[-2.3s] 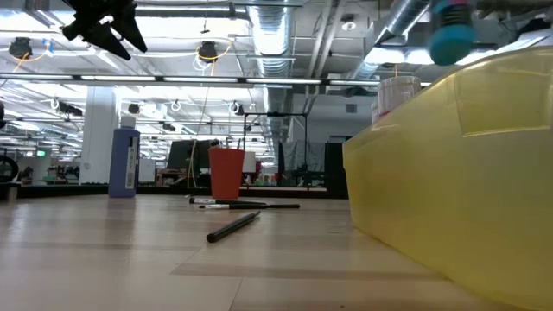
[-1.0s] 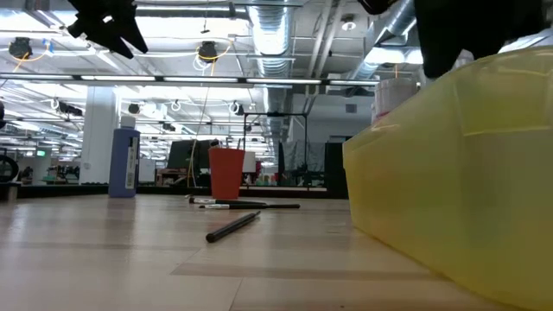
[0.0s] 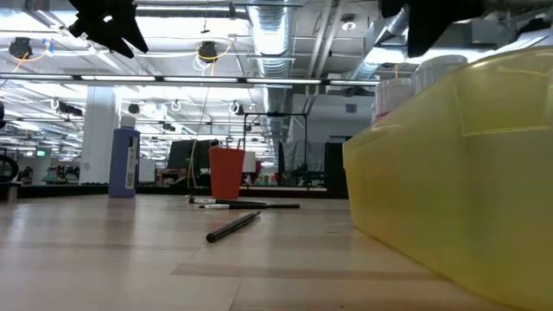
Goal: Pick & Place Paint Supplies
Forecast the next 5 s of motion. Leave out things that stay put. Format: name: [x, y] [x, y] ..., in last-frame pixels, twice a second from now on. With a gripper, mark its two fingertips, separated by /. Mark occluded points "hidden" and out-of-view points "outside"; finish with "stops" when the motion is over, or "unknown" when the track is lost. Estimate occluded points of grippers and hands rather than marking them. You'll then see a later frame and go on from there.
robot's right gripper: [390, 38]/[411, 70] [452, 81]/[478, 80] [491, 128]/[521, 124] [484, 149]/[509, 144] [473, 144]/[497, 141] [468, 135]/[492, 132] [471, 152]/[493, 148] [475, 162]/[494, 159] [464, 149]/[476, 149] outside/[418, 11] outside

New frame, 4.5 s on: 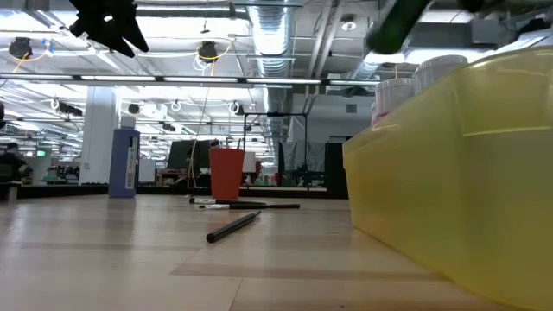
green paint bottle: [401, 16] hidden [532, 10] [526, 40] [527, 106] [518, 127] [506, 134] [495, 141] stops
robot's right gripper: outside/[418, 11] outside outside outside [502, 22]/[500, 50] [480, 74]/[482, 94] [458, 63]/[465, 90] outside/[421, 35] [429, 60]/[446, 64] [531, 92]/[546, 88] outside

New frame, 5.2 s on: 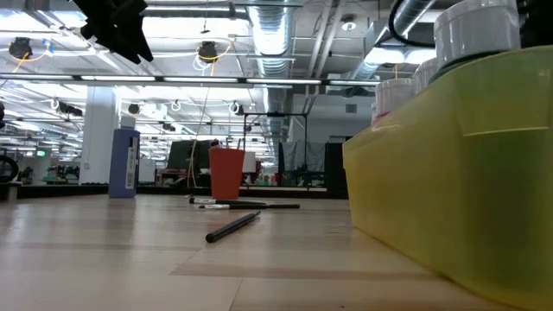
robot's right gripper: outside outside outside outside outside outside outside outside [447, 117]/[455, 120] [402, 27]/[405, 39] outside

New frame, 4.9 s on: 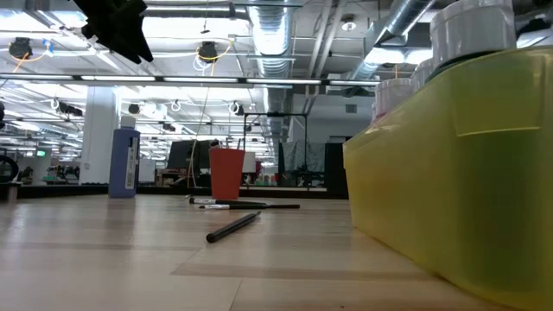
dark blue paint bottle: hidden [529, 12] [523, 73] [523, 108] [520, 115] [517, 122] [514, 130] [514, 133] hidden hidden hidden
red paint bottle: [387, 162] [387, 162] [387, 162] [387, 162] [386, 162] [385, 162] [385, 162] [385, 162] [381, 161] [377, 161] [374, 161]
robot's right gripper: outside [459, 18]/[459, 35] [430, 91]/[433, 103] [408, 113]/[413, 122] [397, 119]/[404, 128] [392, 96]/[400, 112] [441, 61]/[441, 64] [521, 164]/[521, 164] [450, 178]/[450, 178] [427, 175]/[427, 175] [483, 174]/[483, 174]

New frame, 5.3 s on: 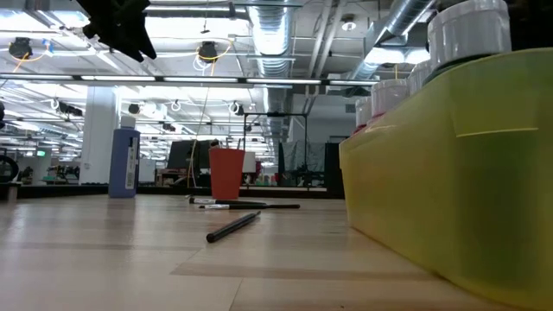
green paint bottle: [485, 143] [494, 142] [498, 141] [498, 141] [498, 141] [498, 141] [498, 141] [498, 141] [498, 141] [498, 141] [493, 141]
robot's right gripper: [461, 157]/[461, 157] [443, 174]/[443, 174] [436, 166]/[436, 166] [449, 62]/[449, 62] [441, 107]/[458, 104] [454, 150]/[472, 146] [450, 162]/[466, 160] [452, 162]/[462, 160] [410, 90]/[420, 96] outside/[518, 12] [472, 79]/[486, 89]

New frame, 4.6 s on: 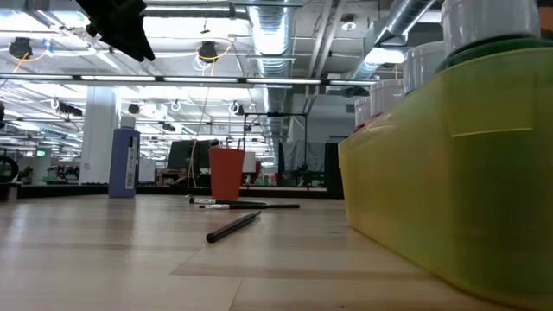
teal paint bottle: [436, 147] [431, 147] [426, 147] [423, 147] stops
green paint bottle: [498, 141] [491, 141] [485, 141] [481, 141] stops
pink paint bottle: [393, 157] [386, 157] [379, 157] stops
red paint bottle: [373, 161] [369, 161] [364, 161] [360, 161] stops
robot's right gripper: [510, 8]/[528, 25] [469, 85]/[483, 93] [432, 105]/[445, 112] [418, 105]/[433, 113] [400, 103]/[418, 115] [397, 56]/[413, 63] [379, 101]/[397, 99] [439, 140]/[458, 136] [429, 161]/[448, 157] [433, 165]/[442, 163] [405, 111]/[414, 114]

